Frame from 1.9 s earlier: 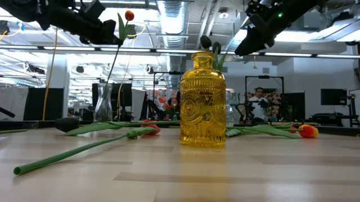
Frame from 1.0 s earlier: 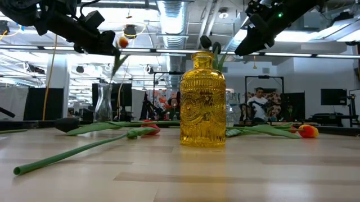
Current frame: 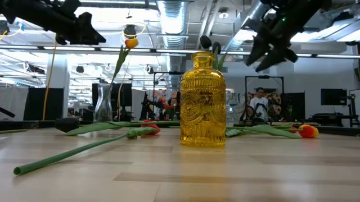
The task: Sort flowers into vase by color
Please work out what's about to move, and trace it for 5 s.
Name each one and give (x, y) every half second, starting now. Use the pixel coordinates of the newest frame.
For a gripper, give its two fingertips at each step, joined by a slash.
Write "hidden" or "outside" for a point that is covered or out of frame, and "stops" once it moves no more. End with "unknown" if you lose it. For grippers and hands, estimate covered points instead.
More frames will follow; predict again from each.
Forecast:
orange-yellow tulip: (266, 130) (266, 130) (266, 130) (267, 131) (270, 131) (256, 113) (236, 89) (202, 66) (181, 50) (169, 30) (168, 23)
robot's left gripper: (99, 43)/(105, 41) (102, 44)/(107, 42) (101, 48)/(105, 46) (100, 50)/(105, 47) (100, 50)/(105, 47) (105, 46)/(107, 40) (110, 31)/(108, 21) (127, 23)/(123, 10) (144, 33)/(142, 19) (156, 43)/(156, 27) (177, 34)/(176, 14)
robot's right gripper: (248, 66)/(257, 72) (250, 73)/(254, 77) (250, 107)/(249, 106) (251, 129)/(250, 126) (254, 135)/(254, 134) (259, 123)/(258, 122) (234, 90)/(233, 89) (209, 69)/(208, 67) (190, 52)/(189, 50) (180, 36)/(180, 34) (180, 32)/(179, 29)

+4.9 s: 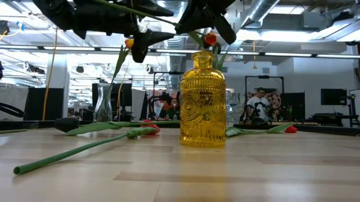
orange-yellow tulip: (168, 23) (168, 24) (165, 34) (165, 35) (163, 36) (147, 23) (126, 16) (122, 26) (118, 36) (116, 44) (117, 49)
robot's left gripper: (174, 34)/(173, 15) (178, 34)/(177, 22) (177, 30)/(177, 27) (178, 28)/(178, 28) (177, 38)/(177, 38) (157, 10)/(157, 9) (125, 7)/(125, 7) (115, 13)/(115, 13) (116, 29)/(116, 29) (123, 42)/(123, 42) (124, 44)/(124, 44)
robot's right gripper: (180, 32)/(179, 30) (180, 32)/(179, 29) (180, 32)/(179, 30) (181, 35)/(177, 25) (183, 30)/(181, 20) (206, 14)/(204, 11) (210, 32)/(209, 31) (197, 35)/(199, 34) stops

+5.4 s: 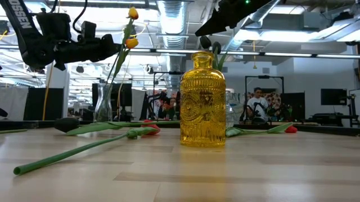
orange-yellow tulip: (119, 53) (116, 65) (114, 76) (112, 80) stops
robot's left gripper: (125, 47)/(125, 47) (124, 48)/(126, 47) (123, 45)/(125, 45) (116, 36)/(118, 35) (110, 20)/(110, 18) (113, 30)/(112, 28) (114, 31)/(112, 29) (114, 35)/(112, 33) (114, 36)/(112, 33) (114, 40)/(112, 38) (114, 39)/(112, 37)
robot's right gripper: (197, 35)/(199, 34) (197, 35)/(199, 34) (197, 35)/(199, 34) (198, 34)/(199, 34) (230, 32)/(229, 33) (241, 57)/(246, 60) (258, 98)/(269, 98) (264, 118)/(275, 117) (267, 123)/(279, 121) (269, 123)/(281, 120) (270, 121)/(282, 119)

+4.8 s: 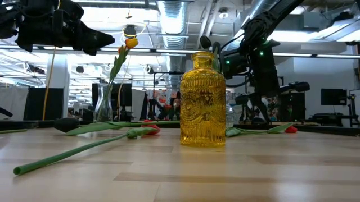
red tulip: (273, 130) (274, 131) (279, 130) (282, 130) (281, 130) (281, 130) (281, 130) (281, 130) (278, 130) (294, 122) (286, 88)
robot's left gripper: (114, 39)/(112, 37) (114, 39)/(112, 37) (114, 39)/(112, 37) (113, 40)/(112, 38) (113, 42)/(111, 40) (113, 44)/(111, 42) (113, 46)/(110, 45) (112, 49)/(110, 47) stops
robot's right gripper: (270, 122)/(282, 119) (274, 128)/(285, 125) (276, 131)/(288, 127) (282, 129)/(295, 125) (272, 120)/(285, 117) (268, 120)/(281, 119) (266, 121)/(278, 121) (270, 131)/(282, 130) (274, 134)/(281, 133) (294, 125)/(296, 124) (286, 89)/(288, 89)

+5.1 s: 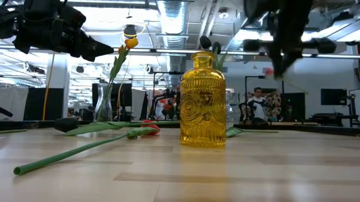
red tulip: (283, 80) (250, 30) (231, 14) (212, 7) (194, 3) (192, 2) (188, 2) (181, 2) (179, 2) (179, 2) (182, 12)
robot's right gripper: (278, 79)/(280, 79) (245, 14)/(246, 15) (228, 2)/(229, 3) outside outside outside outside outside outside outside outside

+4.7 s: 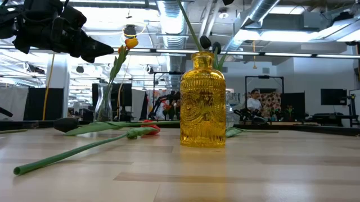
red tulip: (179, 2) (185, 19) (190, 35) (192, 42) stops
robot's right gripper: outside outside outside (237, 17)/(240, 22) (248, 86)/(248, 85) (249, 121)/(248, 118) (244, 128)/(242, 126) (245, 129)/(244, 128) (246, 135)/(244, 134) (247, 134)/(247, 134) (254, 128)/(254, 128)

